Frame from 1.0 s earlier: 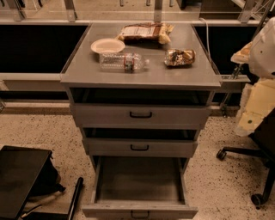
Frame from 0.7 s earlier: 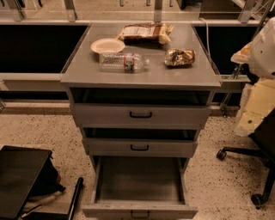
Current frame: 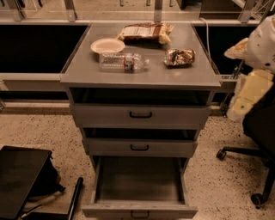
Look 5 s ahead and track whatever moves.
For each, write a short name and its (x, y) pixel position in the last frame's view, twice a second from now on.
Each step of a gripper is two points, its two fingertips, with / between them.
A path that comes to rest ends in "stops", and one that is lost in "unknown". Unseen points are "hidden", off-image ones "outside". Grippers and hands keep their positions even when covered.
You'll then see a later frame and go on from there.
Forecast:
robot gripper: (232, 117)/(226, 54) (215, 105)/(210, 53) (197, 93)/(194, 51) (186, 85)/(185, 50) (188, 85)/(188, 52) (185, 77)/(190, 44) (183, 75)/(189, 41) (177, 78)/(183, 46) (174, 80)/(181, 47) (173, 76)/(180, 49) (174, 68)/(178, 51)

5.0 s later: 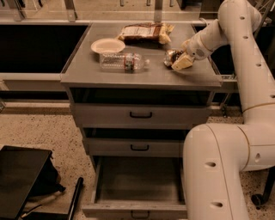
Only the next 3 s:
crumpled gold can: (179, 58) (177, 58) (175, 59) (174, 60) (193, 51) (222, 32) (230, 41)
robot gripper: (174, 68)/(178, 51) (174, 64)/(177, 52) (174, 62)/(175, 52) (173, 61)/(174, 52) (194, 47)/(193, 42) (222, 23)/(221, 17) (232, 30)/(232, 24)

